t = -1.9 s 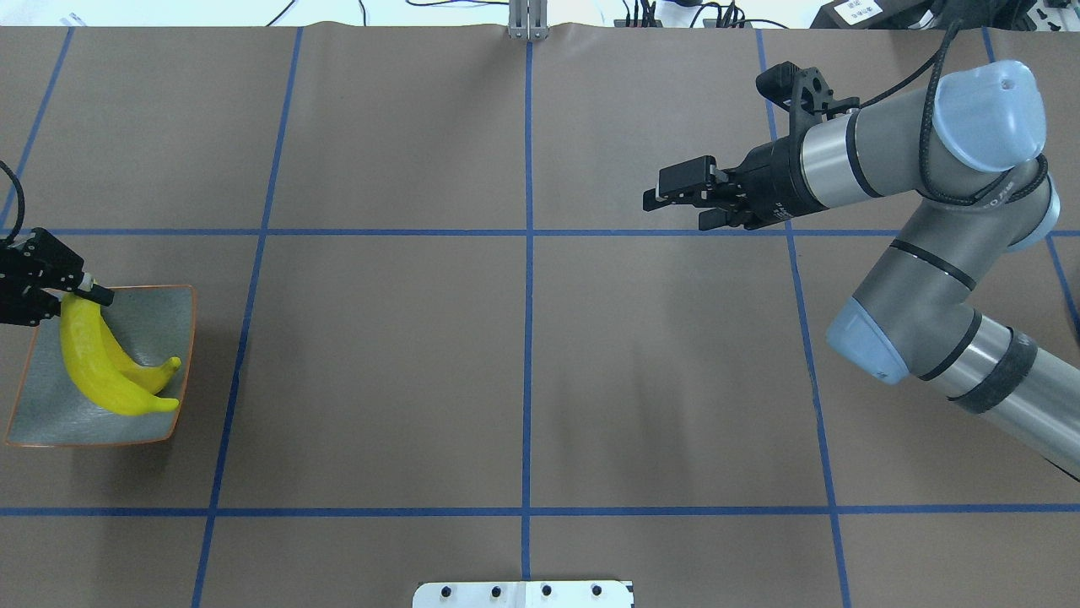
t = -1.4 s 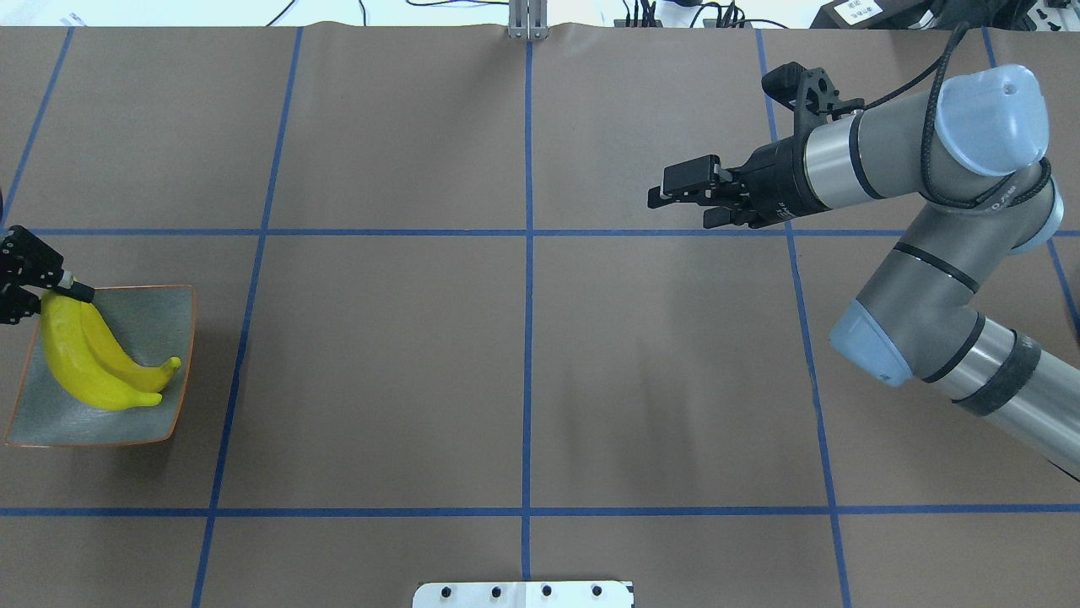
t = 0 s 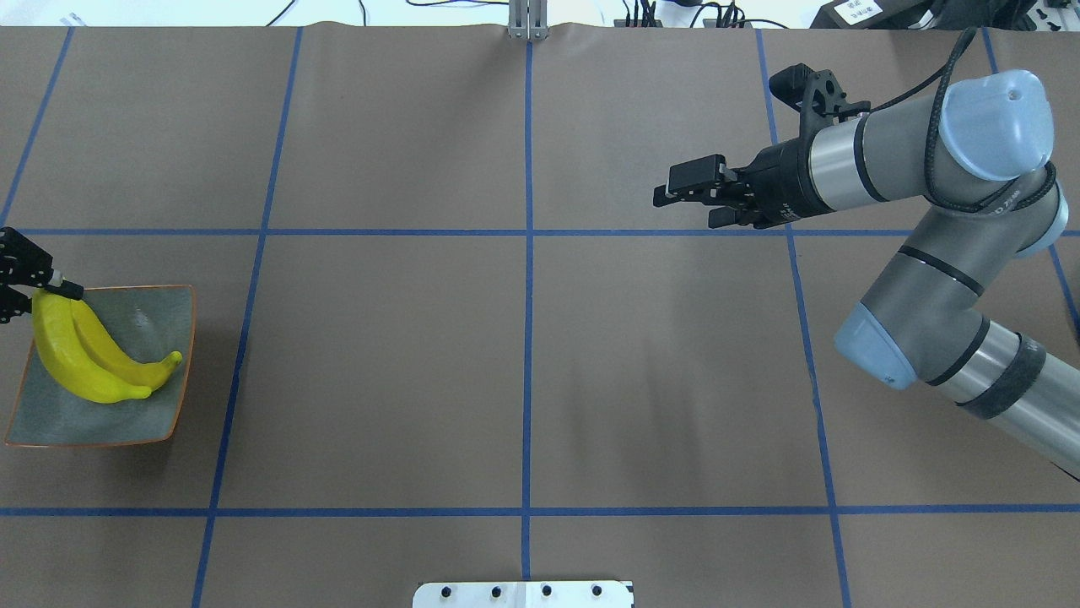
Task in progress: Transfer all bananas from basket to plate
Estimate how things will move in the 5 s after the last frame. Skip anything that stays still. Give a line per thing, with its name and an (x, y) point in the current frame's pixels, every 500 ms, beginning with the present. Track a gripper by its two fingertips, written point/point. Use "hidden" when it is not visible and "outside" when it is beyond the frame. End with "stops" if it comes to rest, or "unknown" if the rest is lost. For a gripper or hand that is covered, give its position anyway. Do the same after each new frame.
robot's left gripper: (66, 315)/(81, 297) (58, 320)/(79, 297) (48, 317)/(77, 283) (2, 289)/(30, 250) outside outside/(3, 179) outside outside outside outside outside
robot's right gripper: (656, 200)/(706, 221) (658, 203)/(708, 223) (663, 206)/(713, 226) (693, 207)/(742, 228) (840, 190)/(888, 213) (1038, 204)/outside outside outside outside outside outside

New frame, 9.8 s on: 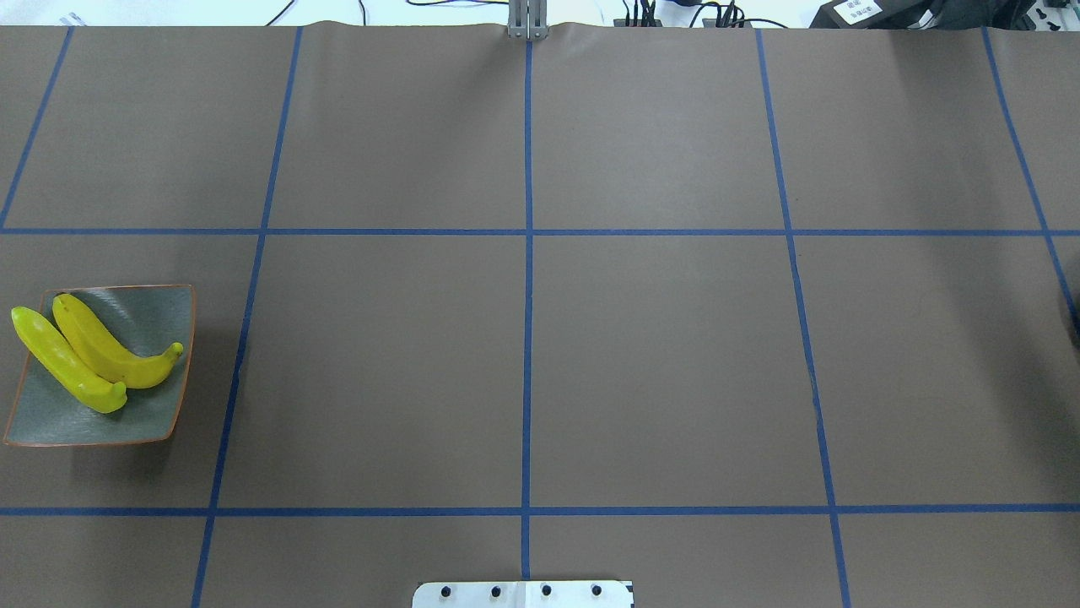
dark-tipped yellow banana: hidden hidden (806, 161) (707, 145) (629, 125) (594, 112) (570, 108) (558, 115) (554, 117) stops
robot's left gripper: outside (67, 121)/(92, 67) (195, 95)/(219, 26) (324, 130)/(353, 57) (407, 157)/(438, 83) (458, 169)/(490, 96) (489, 167)/(521, 92) (485, 159)/(516, 86) (489, 156)/(519, 85) (505, 148)/(525, 100) (510, 139)/(524, 105)
robot's right gripper: outside (1019, 95)/(1048, 101) (836, 96)/(862, 109) (746, 91)/(768, 112) (683, 86)/(698, 113) (658, 71)/(668, 101) (640, 74)/(650, 104) (628, 82)/(637, 114) (623, 86)/(631, 118) stops

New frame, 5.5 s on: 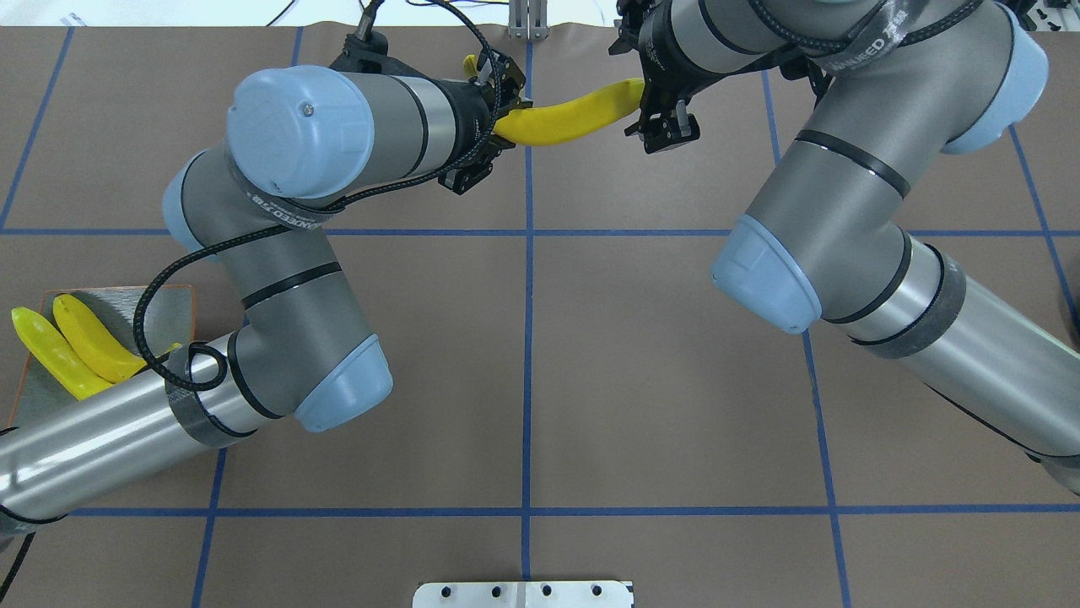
dark-tipped yellow banana: (550, 120) (478, 151) (355, 211) (238, 266) (82, 330) (38, 353) (31, 364) (29, 372) (31, 377) (46, 396) (53, 392)
robot's left gripper: (509, 138)/(523, 104) (455, 152)/(470, 120) (311, 212)/(331, 187) (135, 263)/(164, 248) (40, 309)/(67, 299) (2, 329)/(27, 318) outside/(11, 332) outside/(14, 339) (8, 365)/(33, 355) (10, 373)/(36, 363) outside/(43, 354)
robot's right gripper: (617, 59)/(632, 131) (656, 58)/(678, 142) (695, 80)/(726, 157) (722, 102)/(766, 166) (727, 107)/(774, 168) (727, 110)/(774, 170) (725, 110)/(771, 171) (724, 109)/(771, 170) (731, 122)/(784, 173) (736, 117)/(791, 167) (741, 112)/(795, 163)

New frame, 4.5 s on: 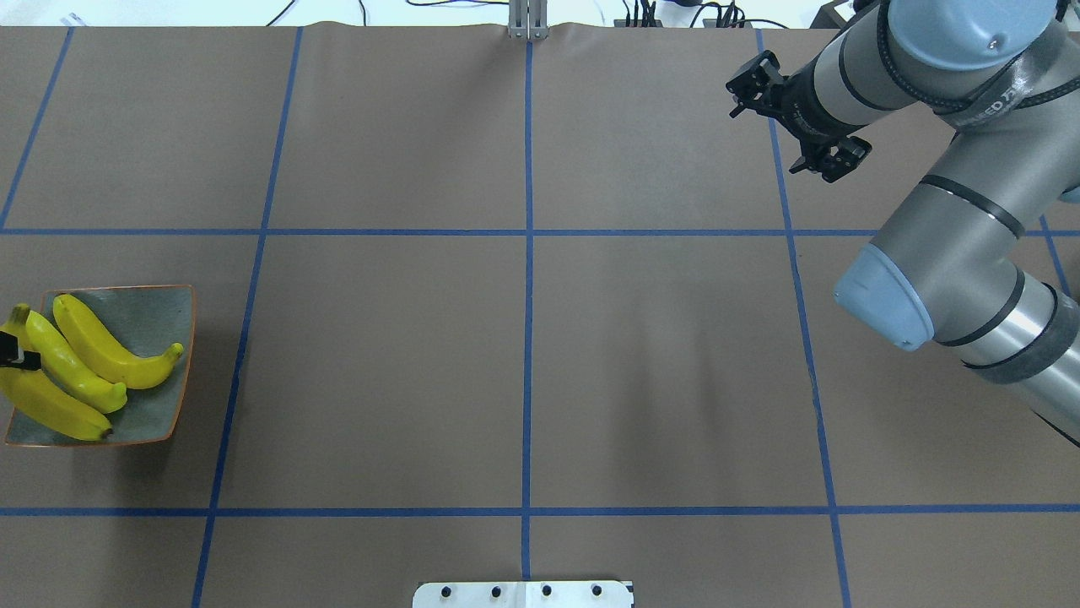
robot's left gripper: (10, 373)/(36, 363) outside/(43, 353) outside/(31, 322) outside/(42, 267) (21, 265)/(69, 239) (32, 254)/(81, 226) stops
robot's right gripper: (736, 117)/(791, 167) (741, 112)/(796, 163) (784, 102)/(841, 151) (906, 146)/(976, 172) (1058, 193)/outside outside outside outside outside outside outside

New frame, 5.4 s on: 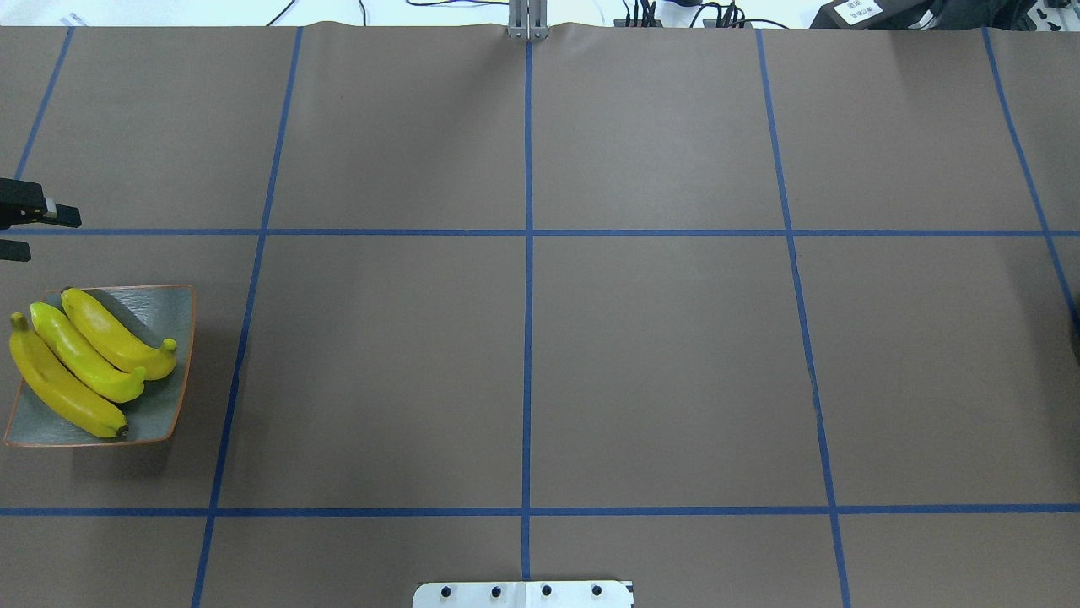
thick yellow banana: hidden hidden hidden hidden hidden (690, 160) (645, 144) (588, 120) (560, 99) stops
robot's left gripper: (31, 250)/(78, 219) (33, 249)/(80, 218) (60, 230)/(105, 192) (141, 175)/(185, 125) (274, 143)/(317, 81) (378, 133)/(419, 64) (450, 122)/(487, 49) (476, 106)/(510, 28) (491, 105)/(521, 30) (500, 110)/(529, 38) (516, 98)/(533, 54)
robot's right gripper: outside outside outside (1018, 122)/(1048, 129) (850, 111)/(878, 129) (734, 119)/(760, 140) (675, 110)/(693, 138) (637, 100)/(649, 132) (619, 90)/(630, 123) (613, 88)/(623, 122) (611, 86)/(620, 119)

